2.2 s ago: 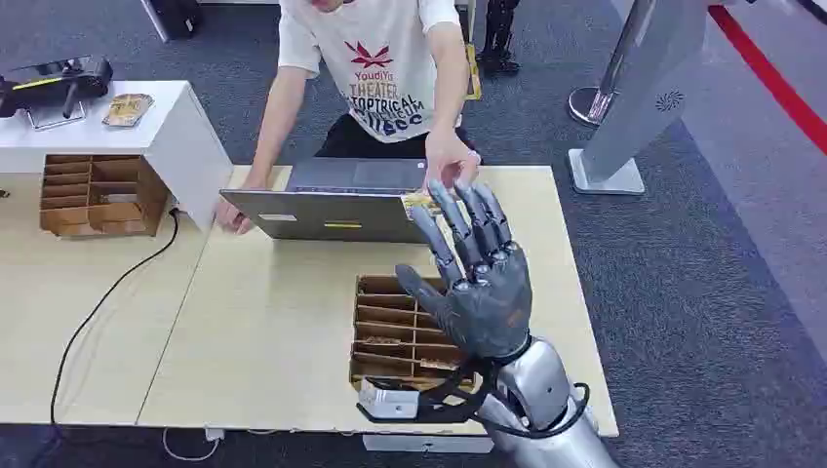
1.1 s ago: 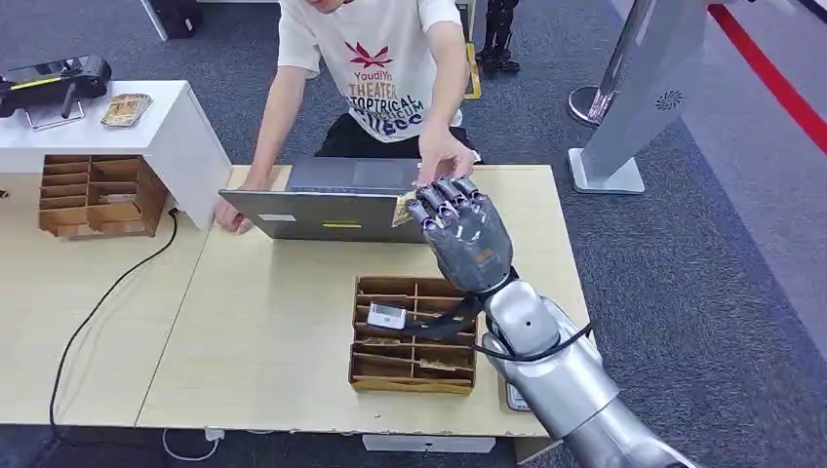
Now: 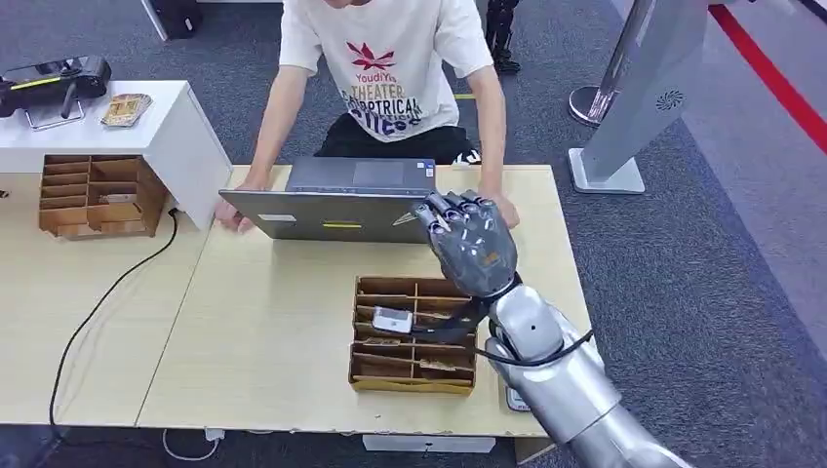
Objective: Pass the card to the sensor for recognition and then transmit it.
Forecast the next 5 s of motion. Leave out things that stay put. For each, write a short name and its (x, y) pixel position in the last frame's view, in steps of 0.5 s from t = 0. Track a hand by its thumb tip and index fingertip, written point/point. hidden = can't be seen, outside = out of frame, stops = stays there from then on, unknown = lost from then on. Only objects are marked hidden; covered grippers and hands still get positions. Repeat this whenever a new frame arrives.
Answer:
yellow printed card: (419, 213) (451, 206) (477, 216) (494, 243) (517, 290) (536, 323) (541, 334) (541, 339) stops
smartphone: hidden hidden hidden hidden hidden hidden (343, 93) (343, 110) (374, 134) (392, 145) (398, 146)
robot hand: (424, 224)/(416, 208) (473, 211)/(467, 197) (503, 218)/(504, 202) (517, 245)/(520, 229) (537, 294)/(542, 279) (555, 326)/(560, 313) (561, 336)/(564, 322) (560, 340)/(560, 326) (557, 343)/(553, 328) stops
human hand on the left: (251, 222)/(240, 231) (253, 180)/(241, 185) (297, 152)/(287, 156) (337, 128)/(328, 134) (341, 111)/(330, 119) (339, 94)/(329, 108) (346, 74)/(337, 98) (351, 104)/(338, 114) (370, 131)/(381, 139) (381, 147)/(402, 150) (385, 152)/(406, 150)
human hand on the right: (478, 217)/(495, 228) (473, 224)/(487, 235) (471, 227)/(487, 237) (472, 234)/(489, 239) (474, 239)/(489, 240) stops

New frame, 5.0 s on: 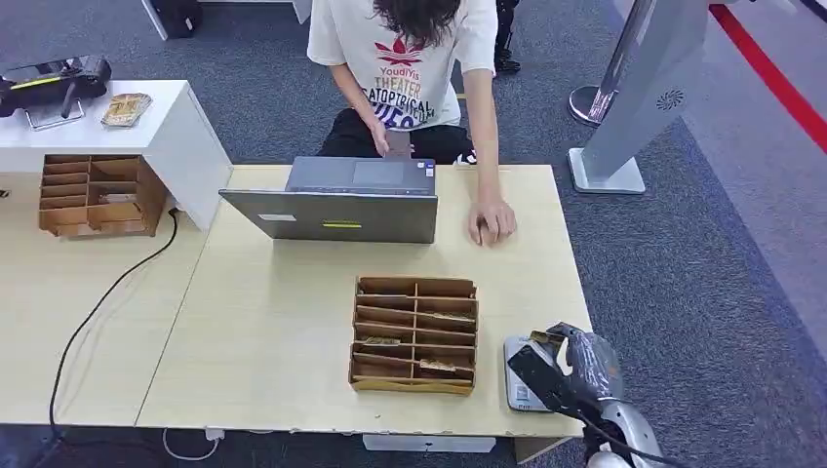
yellow printed card: (543, 344) (545, 344) (538, 346) (528, 350) (522, 352) (521, 352) (524, 350) (529, 347) stops
smartphone: (398, 146) (398, 147) (394, 149) (388, 151) (384, 154) (383, 156) stops
robot hand: (556, 344)/(549, 331) (558, 343)/(552, 330) (550, 346)/(544, 333) (539, 350)/(532, 337) (532, 353)/(524, 340) (531, 353)/(523, 340) (534, 351)/(526, 338) (539, 348)/(532, 334) stops
human hand on the left: (385, 153)/(406, 150) (385, 153)/(405, 153) (382, 153)/(398, 156) (379, 154)/(391, 160) (376, 154)/(386, 162) (372, 155)/(385, 162) (369, 156)/(383, 163) (364, 155)/(375, 163) stops
human hand on the right: (478, 243)/(492, 243) (478, 243)/(492, 243) (479, 243)/(493, 243) (479, 243)/(493, 242) (480, 243)/(494, 242) (481, 243)/(495, 242) (481, 243)/(495, 243) (480, 241)/(492, 240) (472, 235)/(484, 237) (473, 226)/(485, 231) (468, 218)/(482, 225)

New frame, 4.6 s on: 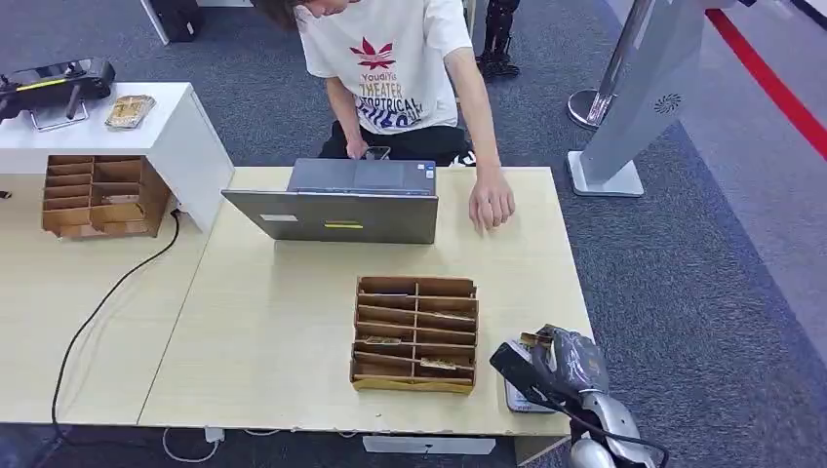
human hand on the left: (363, 155)/(372, 164) (364, 155)/(373, 164) (365, 155)/(374, 165) (367, 156)/(376, 165) (368, 156)/(377, 165) (368, 157)/(378, 165) (372, 158)/(379, 166) (381, 159)/(380, 167) (377, 159)/(380, 167) stops
human hand on the right: (474, 224)/(486, 230) (467, 217)/(481, 224) (463, 233)/(475, 237) (462, 237)/(475, 235) (463, 236)/(477, 233) (463, 235)/(477, 233) (464, 235)/(477, 233) (464, 235)/(476, 233) (464, 235)/(476, 233) (463, 235)/(474, 234) (457, 238)/(470, 238)

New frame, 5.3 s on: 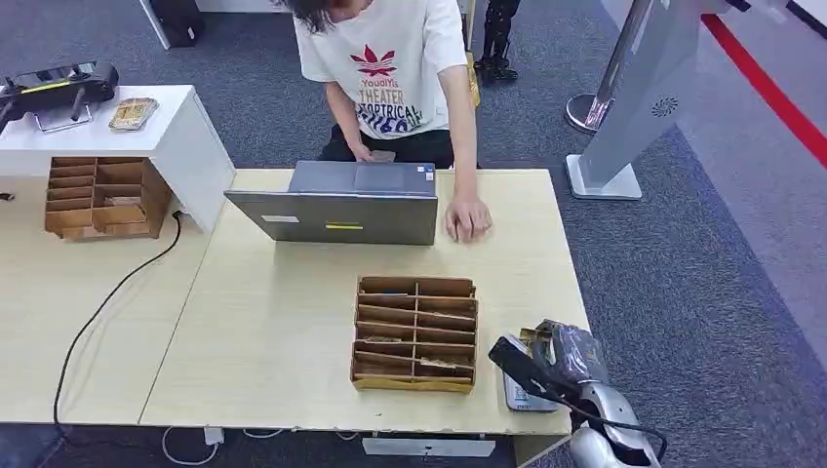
yellow printed card: (535, 340) (538, 334) (556, 308) (550, 293) (496, 239) (455, 174) (461, 154) (486, 143) (488, 157) (482, 212) (479, 231)
robot hand: (544, 341)/(538, 327) (548, 331)/(544, 319) (573, 311)/(573, 299) (571, 298)/(570, 285) (516, 243)/(508, 232) (461, 178)/(454, 166) (468, 153)/(464, 140) (494, 147)/(493, 131) (491, 156)/(496, 127) (474, 178)/(501, 96) (461, 188)/(547, 112)
human hand on the left: (371, 160)/(379, 167) (377, 158)/(380, 165) (372, 158)/(377, 165) (372, 158)/(377, 165) (371, 158)/(376, 166) (367, 158)/(373, 167) (366, 158)/(373, 167) (369, 157)/(375, 167) (373, 155)/(379, 165) (384, 149)/(380, 163) (389, 149)/(382, 163)
human hand on the right: (454, 239)/(467, 240) (455, 238)/(468, 239) (456, 238)/(469, 238) (457, 237)/(471, 237) (465, 232)/(479, 235) (472, 221)/(486, 230) (471, 196)/(485, 205) (476, 199)/(489, 202) (481, 178)/(492, 168) (476, 213)/(490, 217) (478, 217)/(491, 218)

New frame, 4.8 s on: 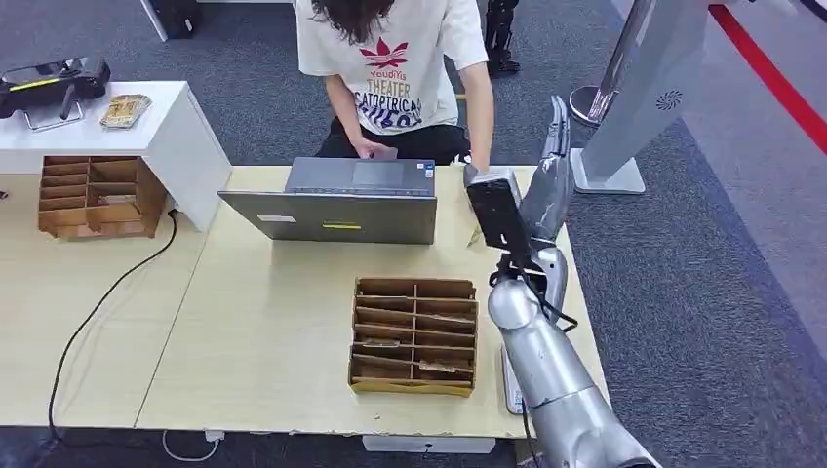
yellow printed card: (479, 231) (479, 231) (480, 231) (482, 229) (481, 229) (481, 229) (481, 230) (478, 226) (459, 229) stops
robot hand: (469, 168)/(556, 97) (445, 227)/(530, 143) (429, 280)/(504, 187) (417, 327)/(463, 248) (429, 327)/(438, 299) (433, 329)/(433, 316) (440, 324)/(442, 315) (437, 332)/(437, 310) (440, 326)/(442, 301) (443, 325)/(449, 301) (447, 325)/(453, 300)
human hand on the left: (389, 150)/(381, 163) (389, 147)/(383, 163) (389, 154)/(382, 165) (382, 156)/(381, 165) (378, 156)/(382, 165) stops
human hand on the right: (477, 216)/(491, 219) (480, 218)/(492, 218) (481, 219)/(492, 218) (481, 219)/(491, 219) (481, 219)/(490, 219) (480, 217)/(490, 218) (479, 216)/(490, 217) (476, 216)/(486, 216) (461, 216)/(473, 225) stops

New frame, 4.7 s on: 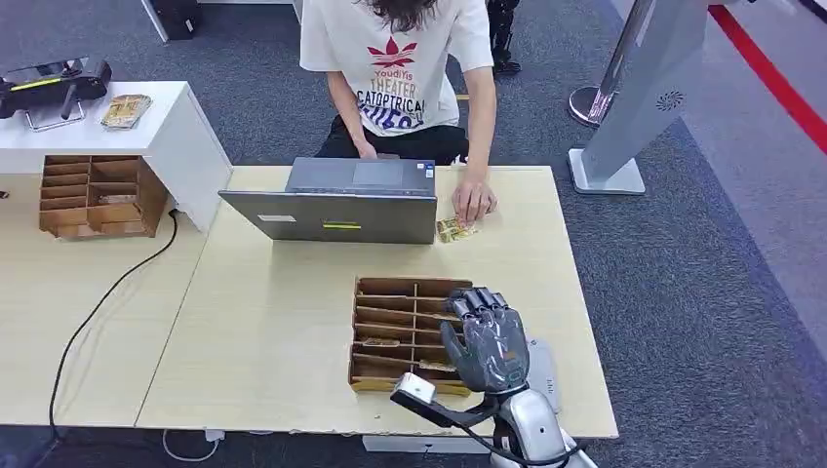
yellow printed card: (456, 229) (457, 229) (457, 229) (458, 229) (460, 232) (462, 234) (468, 235) (476, 235) stops
yellow printed card: (448, 319) (448, 319) (448, 319) (449, 319) (451, 318) (452, 316) (456, 312) (462, 305) (468, 299) (463, 286) (474, 229)
robot hand: (445, 325)/(451, 301) (448, 326)/(453, 299) (452, 327)/(456, 297) (455, 328)/(458, 296) (458, 326)/(459, 300) (461, 324)/(460, 304) (464, 319)/(461, 303) (470, 309)/(463, 293) (479, 300)/(471, 287) (486, 287)/(476, 275) (502, 233)/(493, 221)
human hand on the right: (457, 213)/(469, 222) (457, 214)/(470, 223) (457, 214)/(470, 224) (458, 215)/(471, 225) (461, 216)/(472, 226) (464, 218)/(473, 226) (466, 219)/(476, 226) (467, 218)/(481, 225) (466, 216)/(480, 226) (460, 211)/(479, 232) (463, 199)/(486, 208)

